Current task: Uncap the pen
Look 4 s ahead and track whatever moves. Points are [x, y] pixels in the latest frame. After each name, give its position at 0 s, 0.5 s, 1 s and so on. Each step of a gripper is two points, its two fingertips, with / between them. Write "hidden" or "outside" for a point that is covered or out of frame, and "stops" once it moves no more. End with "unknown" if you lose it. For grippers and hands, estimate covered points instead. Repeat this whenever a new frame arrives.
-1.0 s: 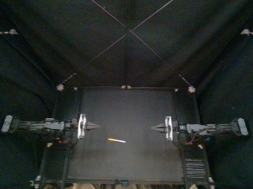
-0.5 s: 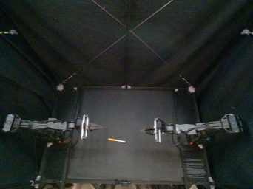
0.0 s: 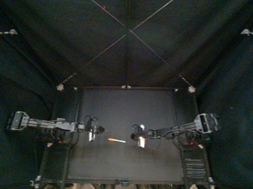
white pen with orange cap: [117, 140] [117, 140] [117, 140] [116, 140] [117, 135] [118, 130] stops
robot's left gripper: [106, 132]/[106, 132] [105, 132]/[105, 133] [105, 129]/[104, 136] [105, 128]/[104, 137] [109, 128]/[108, 137] [111, 126]/[111, 134] [112, 125]/[112, 133] [112, 126]/[112, 132] [112, 128]/[112, 131]
robot's right gripper: [133, 141]/[133, 141] [126, 148]/[127, 141] [125, 149]/[126, 142] [125, 146]/[126, 142] [127, 136]/[127, 134] [128, 132]/[128, 130] stops

